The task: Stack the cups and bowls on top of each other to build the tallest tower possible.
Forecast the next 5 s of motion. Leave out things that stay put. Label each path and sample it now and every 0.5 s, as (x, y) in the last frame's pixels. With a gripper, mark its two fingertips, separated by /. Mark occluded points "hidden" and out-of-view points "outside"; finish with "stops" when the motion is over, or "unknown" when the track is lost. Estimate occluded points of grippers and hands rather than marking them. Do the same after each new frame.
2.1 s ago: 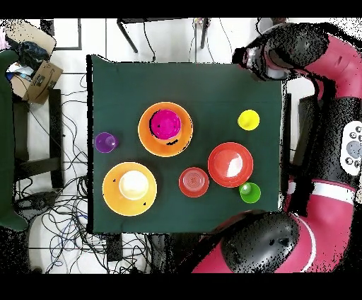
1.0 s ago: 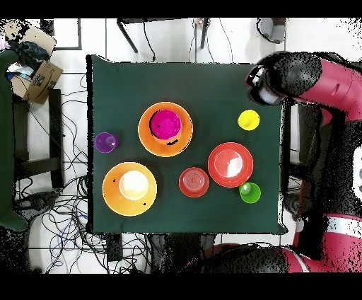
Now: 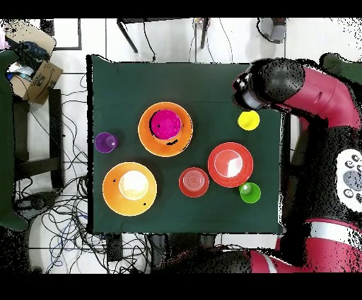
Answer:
gripper: (246, 89)/(255, 99) (232, 84)/(241, 94) (226, 83)/(235, 93) (231, 83)/(240, 93) (231, 84)/(239, 93) (224, 90)/(232, 100) (216, 106)/(224, 115) (208, 123)/(218, 131) (200, 130)/(211, 135) (190, 131)/(201, 136) (191, 137)/(203, 140)

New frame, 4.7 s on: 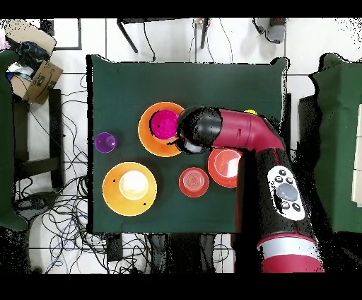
gripper: (189, 134)/(201, 138) (195, 140)/(206, 144) (201, 146)/(212, 149) (203, 157)/(214, 160) (206, 169)/(216, 173) (203, 172)/(213, 176) (199, 173)/(209, 176) (199, 177)/(208, 180) (200, 184)/(210, 188) (202, 189)/(211, 192) (205, 189)/(206, 189)

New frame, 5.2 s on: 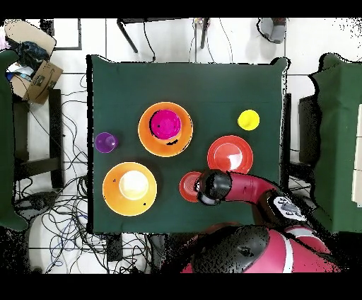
small red bowl: (195, 187) (196, 183) (205, 160) (208, 145) (205, 134) (193, 118) (171, 104) (153, 104) (145, 104) (158, 97) (170, 95)
large red bowl: (230, 158) (230, 158) (236, 154) stops
gripper: (206, 189)/(206, 189) (209, 183)/(209, 183) (219, 165)/(219, 165) (224, 152)/(224, 152) (220, 139)/(220, 139) (210, 127)/(210, 127) (187, 115)/(187, 115) (170, 115)/(170, 115) (161, 116)/(161, 116) (173, 109)/(173, 109) (185, 106)/(185, 106)

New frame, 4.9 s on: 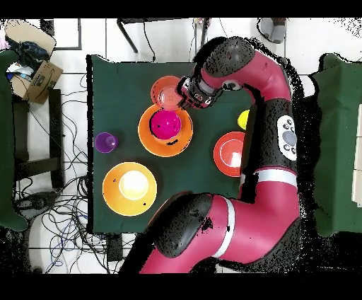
small red bowl: (169, 93) (175, 100) (177, 104) (178, 104) (179, 102) (178, 104) (177, 107) stops
gripper: (183, 105)/(183, 105) (190, 111)/(190, 111) (192, 118)/(192, 118) (193, 116)/(193, 116) (194, 112)/(194, 112) (192, 115)/(192, 115) (190, 120)/(190, 120) stops

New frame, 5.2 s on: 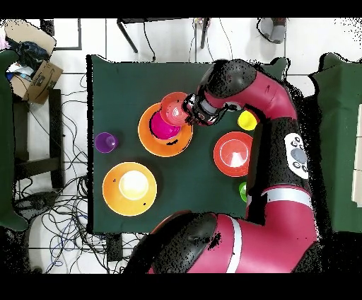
small red bowl: (178, 109) (177, 108) (175, 106) (170, 106) (166, 106) (163, 106) (162, 107) (162, 109) (162, 112) (161, 116) (163, 113)
gripper: (191, 121)/(191, 121) (191, 120)/(191, 120) (190, 118)/(190, 118) (185, 118)/(185, 118) (181, 118)/(181, 118) (178, 118)/(178, 118) (177, 119)/(177, 119) (178, 120)/(178, 120) (177, 123)/(177, 123) (175, 128)/(175, 128) (177, 123)/(177, 123)

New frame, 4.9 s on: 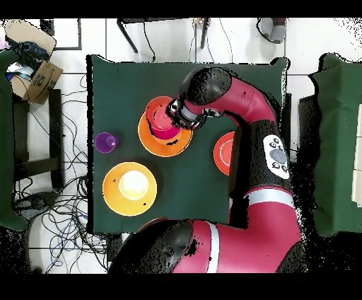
small red bowl: (163, 113) (163, 112) (163, 114) (161, 121) (159, 128) (156, 133) (157, 134) (159, 130) (163, 121) (166, 112) (167, 110)
pink cup: (166, 125) (166, 125) (166, 125) (165, 125) (164, 126) (162, 128) (161, 129) (163, 126) (165, 121) (167, 115) (168, 113)
gripper: (177, 124)/(177, 124) (177, 123)/(177, 123) (176, 125)/(176, 125) (174, 134)/(174, 134) (172, 141)/(172, 141) (172, 142)/(172, 142) (172, 142)/(172, 142) (173, 138)/(173, 138) (177, 127)/(177, 127) (180, 120)/(180, 120) (181, 120)/(181, 120)

